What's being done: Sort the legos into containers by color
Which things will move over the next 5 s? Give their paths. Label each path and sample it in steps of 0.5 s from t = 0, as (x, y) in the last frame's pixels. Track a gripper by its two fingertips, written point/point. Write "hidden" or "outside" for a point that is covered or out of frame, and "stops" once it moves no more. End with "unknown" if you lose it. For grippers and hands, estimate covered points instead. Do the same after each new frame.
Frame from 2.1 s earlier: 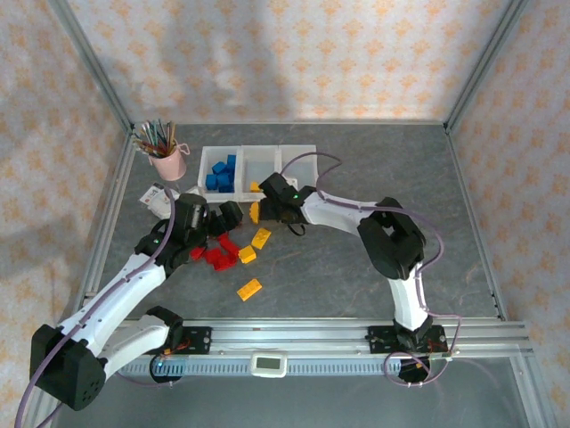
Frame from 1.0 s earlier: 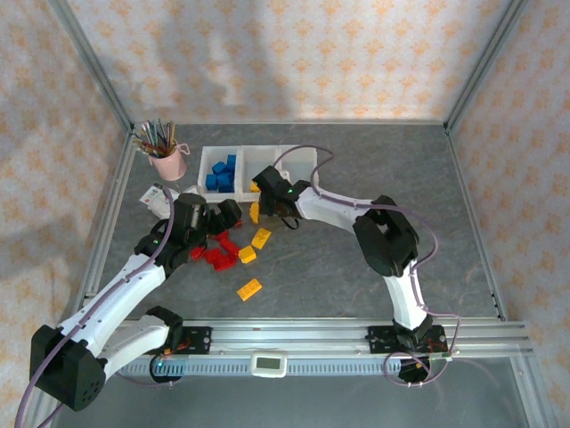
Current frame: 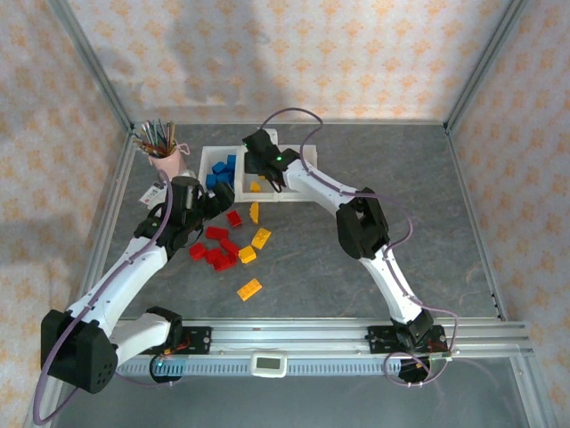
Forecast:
curved yellow lego brick: (255, 212) (255, 212) (255, 212) hidden (255, 211) (257, 200) (258, 190) (259, 181) stops
robot's left gripper: (200, 207)/(226, 191) (197, 207)/(222, 191) (195, 226)/(219, 210) (194, 232)/(217, 215) (193, 232)/(216, 214) (193, 228)/(217, 210) (196, 215)/(221, 198) (196, 209)/(221, 192) (194, 212)/(219, 196) (193, 232)/(217, 215) (192, 235)/(216, 218)
robot's right gripper: (252, 162)/(271, 162) (246, 175)/(270, 173) (251, 211)/(276, 209) (246, 215)/(265, 213) (249, 211)/(257, 210) (248, 201)/(253, 201) (254, 161)/(258, 161) (252, 160)/(266, 160) (250, 183)/(273, 182) (254, 231)/(281, 231) (254, 233)/(274, 235)

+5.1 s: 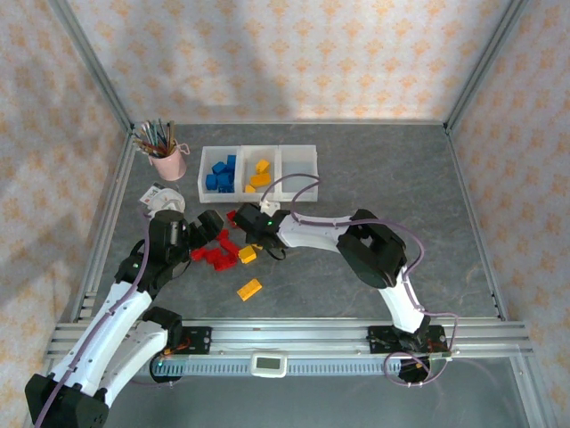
rectangular yellow lego brick: (261, 238) hidden hidden hidden hidden (263, 179) stops
robot's left gripper: (192, 235)/(216, 218) (192, 236)/(216, 219) (195, 226)/(219, 208) (198, 212)/(222, 195) (196, 207)/(221, 190) (194, 224)/(218, 207) (192, 239)/(216, 222) (191, 243)/(214, 225) (189, 243)/(213, 225) (191, 239)/(215, 222) (198, 218)/(221, 200)
robot's right gripper: (255, 234)/(273, 235) (262, 234)/(270, 235) (261, 198)/(269, 198) (250, 169)/(263, 168) (250, 171)/(269, 169) (252, 207)/(276, 204) (241, 243)/(266, 242) (239, 257)/(262, 253) (242, 257)/(255, 254) (249, 230)/(260, 228) (249, 168)/(263, 168)

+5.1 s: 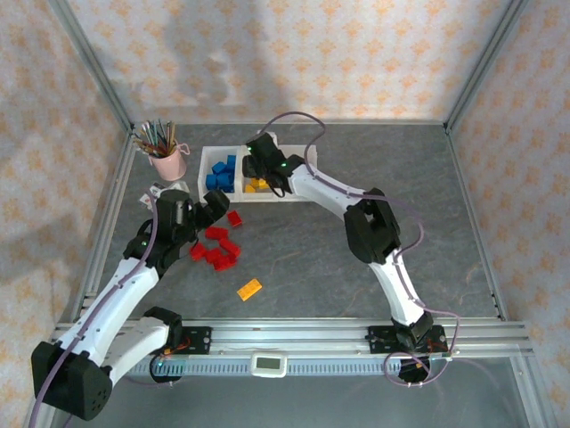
robot's left gripper: (199, 216)/(222, 198) (197, 211)/(220, 194) (191, 232)/(215, 215) (185, 251)/(209, 233) (182, 258)/(205, 238) (181, 258)/(205, 238) (181, 252)/(205, 233) (190, 234)/(213, 214) (195, 220)/(218, 200) (196, 218)/(218, 199) (185, 225)/(208, 206)
robot's right gripper: (248, 165)/(264, 166) (252, 178)/(273, 176) (251, 233)/(275, 225) (235, 285)/(262, 270) (237, 293)/(263, 277) (242, 291)/(260, 280) (244, 278)/(261, 270) (256, 204)/(274, 201) (249, 163)/(268, 161) (250, 166)/(273, 162) (239, 200)/(264, 194)

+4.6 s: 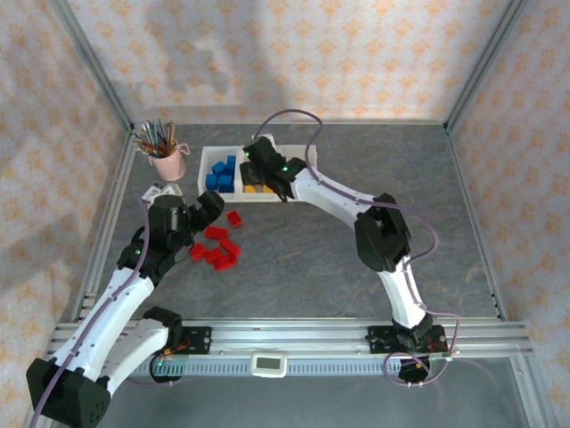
square red lego brick: (234, 218) (234, 218) (234, 218) (234, 218) hidden hidden hidden hidden (291, 166) stops
robot's left gripper: (194, 217)/(216, 198) (184, 230)/(206, 211) (179, 238)/(202, 217) (178, 238)/(201, 217) (178, 237)/(201, 216) (189, 224)/(212, 205) (208, 212)/(229, 195) (207, 211)/(228, 194) (193, 220)/(216, 203) (179, 237)/(202, 217) (177, 239)/(200, 218)
robot's right gripper: (249, 171)/(273, 167) (236, 205)/(261, 199) (223, 216)/(246, 211) (227, 217)/(241, 213) (235, 215)/(243, 213) (273, 181)/(282, 180) (287, 162)/(299, 162) (282, 166)/(298, 165) (250, 201)/(268, 196) (225, 245)/(242, 236) (220, 246)/(233, 238)

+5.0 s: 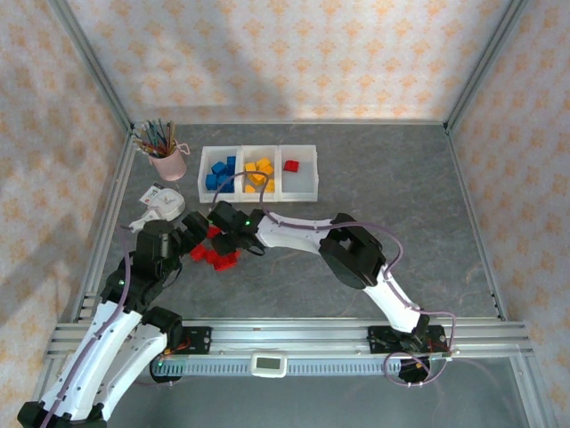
long red lego brick: (230, 246) (237, 244) (264, 218) (295, 184) (303, 180) (305, 179) stops
robot's left gripper: (177, 239)/(200, 218) (178, 239)/(201, 219) (192, 232)/(215, 213) (214, 223)/(236, 207) (220, 216)/(242, 201) (208, 219)/(231, 204) (189, 230)/(213, 213) (184, 235)/(208, 215) stops
robot's right gripper: (220, 246)/(233, 238) (230, 246)/(235, 243) (257, 211)/(263, 209) (294, 167)/(301, 167) (286, 163)/(300, 162) (266, 188)/(284, 184) (226, 221)/(247, 211) (210, 230)/(232, 218) (209, 239)/(227, 224) (214, 234)/(223, 226) (234, 241)/(241, 236)

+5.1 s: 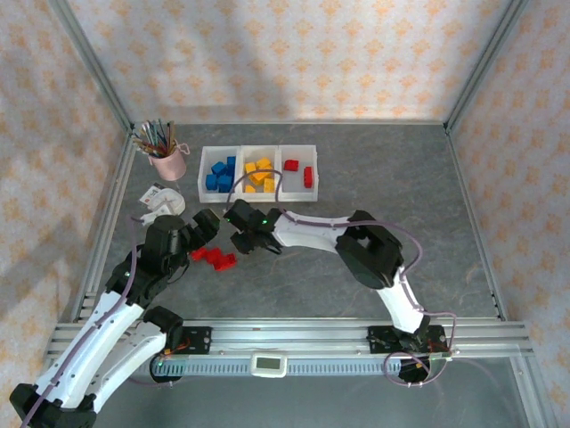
robot's left gripper: (187, 234)/(211, 216) (213, 225)/(237, 210) (231, 219)/(254, 205) (226, 207)/(249, 192) (195, 213)/(218, 194) (182, 229)/(207, 210) (173, 239)/(197, 217) (170, 241)/(194, 220) (170, 241)/(194, 220) (172, 237)/(197, 216) (196, 220)/(223, 204)
robot's right gripper: (240, 242)/(247, 237) (284, 192)/(292, 191) (288, 164)/(298, 164) (286, 166)/(300, 165) (264, 195)/(283, 190) (246, 242)/(266, 229) (226, 272)/(246, 253) (219, 268)/(235, 249) (223, 262)/(230, 253) (243, 256)/(249, 250) (282, 186)/(289, 185)

